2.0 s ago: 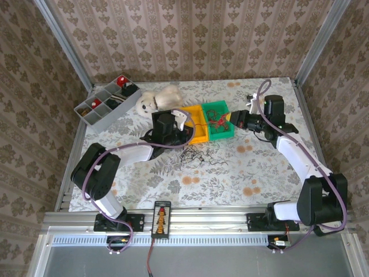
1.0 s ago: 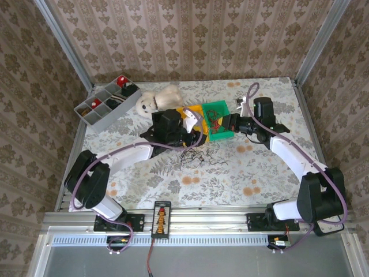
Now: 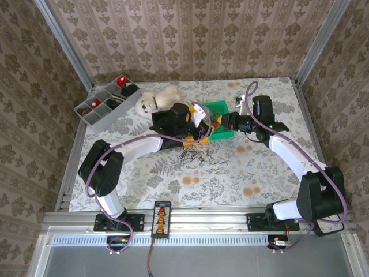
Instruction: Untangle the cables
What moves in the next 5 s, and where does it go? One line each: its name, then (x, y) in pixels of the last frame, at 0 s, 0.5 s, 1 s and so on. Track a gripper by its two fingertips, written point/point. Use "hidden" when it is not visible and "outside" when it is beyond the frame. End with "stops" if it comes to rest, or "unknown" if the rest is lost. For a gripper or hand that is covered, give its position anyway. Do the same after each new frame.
red cable: (215, 123) (222, 128) (222, 129) (217, 128) (215, 128) (214, 129) (193, 119) (193, 118) (196, 118) (199, 119) (205, 123)
robot's left gripper: (213, 128)/(213, 128) (195, 116)/(195, 116) (197, 109)/(198, 110) (210, 120)/(213, 124) (213, 125)/(215, 128) (214, 124)/(214, 124) (188, 110)/(188, 110) (180, 112)/(181, 112) (188, 110)/(188, 110) (188, 110)/(189, 110) (174, 100)/(174, 100)
robot's right gripper: (219, 120)/(219, 120) (229, 125)/(229, 125) (233, 130)/(233, 130) (222, 126)/(222, 126) (217, 127)/(217, 127) (217, 126)/(217, 126) (219, 126)/(219, 126) (218, 124)/(223, 124) (199, 121)/(205, 121) (200, 119)/(201, 119) (210, 128)/(210, 128)

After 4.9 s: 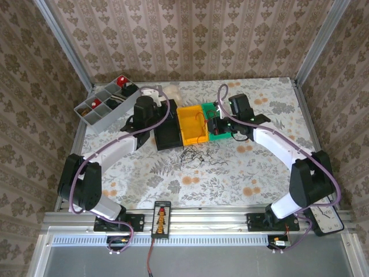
red cable: (204, 123) (207, 123) (204, 121) (208, 123) (210, 124) (212, 125) (214, 125) (215, 125) (215, 128) (210, 133) (205, 139)
robot's left gripper: (176, 102)/(176, 102) (188, 107)/(192, 108) (203, 120)/(207, 124) (208, 121)/(208, 121) (205, 124)/(205, 124) (213, 120)/(216, 125) (213, 121)/(216, 125) (214, 119)/(215, 122) (213, 124)/(213, 124) (209, 135)/(209, 135) (208, 138)/(208, 138)
robot's right gripper: (207, 126)/(207, 126) (211, 126)/(211, 126) (208, 124)/(208, 124) (214, 122)/(214, 122) (228, 119)/(228, 119) (218, 124)/(218, 124) (217, 124)/(217, 124) (218, 123)/(218, 123) (219, 119)/(220, 121) (213, 126)/(217, 125) (212, 133)/(212, 133)

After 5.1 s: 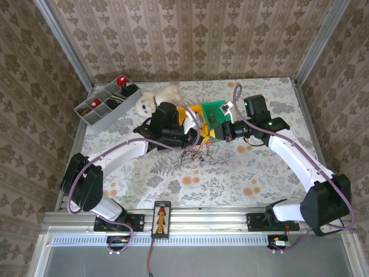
red cable: (204, 140) (204, 140) (204, 139) (216, 130) (221, 119) (219, 115) (219, 112) (219, 109) stops
robot's left gripper: (207, 138)/(207, 138) (207, 138)/(207, 138) (206, 137)/(206, 137) (208, 144)/(208, 144) (208, 116)/(213, 123) (209, 114)/(214, 119) (215, 116)/(220, 123) (213, 111)/(220, 116) (214, 108)/(219, 112) (213, 105)/(218, 108) (216, 107)/(216, 107)
robot's right gripper: (211, 133)/(212, 133) (210, 135)/(212, 134) (212, 137)/(212, 137) (231, 125)/(231, 125) (226, 119)/(226, 119) (225, 115)/(225, 115) (222, 111)/(222, 111) stops

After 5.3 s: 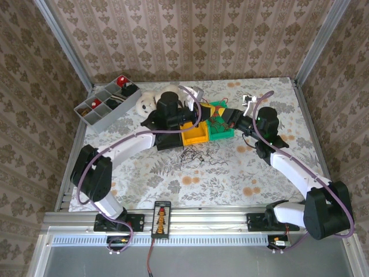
red cable: (217, 111) (213, 116) (211, 118) (210, 119) (209, 116) (210, 113) (209, 112) (205, 109) (203, 104) (205, 106) (209, 108)
robot's left gripper: (213, 108)/(213, 108) (209, 113)/(209, 113) (208, 118)/(208, 118) (208, 119)/(208, 119) (205, 115)/(209, 120) (201, 111)/(205, 116) (208, 117)/(208, 118) (207, 116)/(207, 116) (199, 108)/(199, 108) (205, 113)/(205, 113) (205, 114)/(206, 114)
robot's right gripper: (221, 109)/(221, 109) (220, 114)/(223, 114) (214, 120)/(217, 119) (214, 122)/(215, 122) (214, 120)/(214, 120) (215, 117)/(215, 117) (214, 117)/(215, 117) (225, 117)/(225, 117) (231, 116)/(236, 118) (211, 113)/(216, 113) (212, 108)/(212, 108)

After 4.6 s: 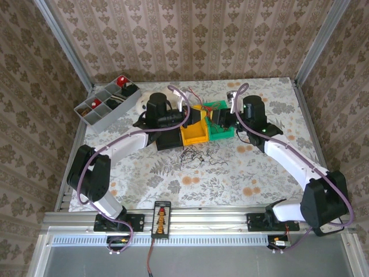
red cable: (206, 107) (209, 109) (200, 108) (189, 103) (205, 106) (222, 112) (217, 120) (217, 121) stops
robot's left gripper: (205, 113)/(205, 113) (205, 114)/(205, 114) (197, 117)/(197, 117) (186, 104)/(186, 104) (194, 107)/(194, 107) (215, 104)/(215, 104) (210, 114)/(210, 114) (213, 120)/(218, 122) (207, 111)/(223, 117) (171, 106)/(187, 102) (151, 117)/(169, 111)
robot's right gripper: (212, 112)/(215, 112) (213, 107)/(213, 107) (227, 118)/(227, 118) (248, 117)/(249, 117) (219, 109)/(225, 111) (248, 107)/(254, 110) (251, 113)/(258, 116) (250, 114)/(256, 117) (246, 115)/(252, 118) (215, 121)/(223, 122) (199, 122)/(207, 119)

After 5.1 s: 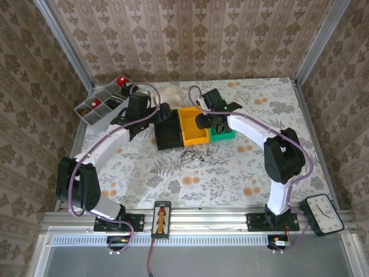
black cable: (199, 156) (199, 156) (199, 156) (199, 156) (199, 156) (199, 156) (199, 156) (202, 156) (216, 156) (229, 156) (233, 157)
black cable: (191, 156) (191, 156) (191, 156) (191, 156) (191, 156) (191, 156) (191, 156) (189, 156) (181, 157) (172, 159) (170, 159)
robot's left gripper: (148, 115)/(167, 109) (148, 114)/(166, 108) (153, 114)/(172, 109) (155, 113)/(174, 109) (153, 117)/(172, 114) (154, 125)/(173, 123) (166, 136)/(184, 141) (174, 153)/(187, 160) (175, 160)/(181, 163) (173, 158)/(173, 158) (159, 160)/(160, 160)
robot's right gripper: (200, 122)/(207, 119) (207, 116)/(207, 116) (221, 106)/(222, 106) (215, 114)/(215, 114) (211, 103)/(219, 103) (213, 108)/(222, 109) (216, 129)/(226, 128) (206, 157)/(215, 154) (208, 150)/(209, 150) (252, 150)/(252, 150) (262, 156)/(262, 156)

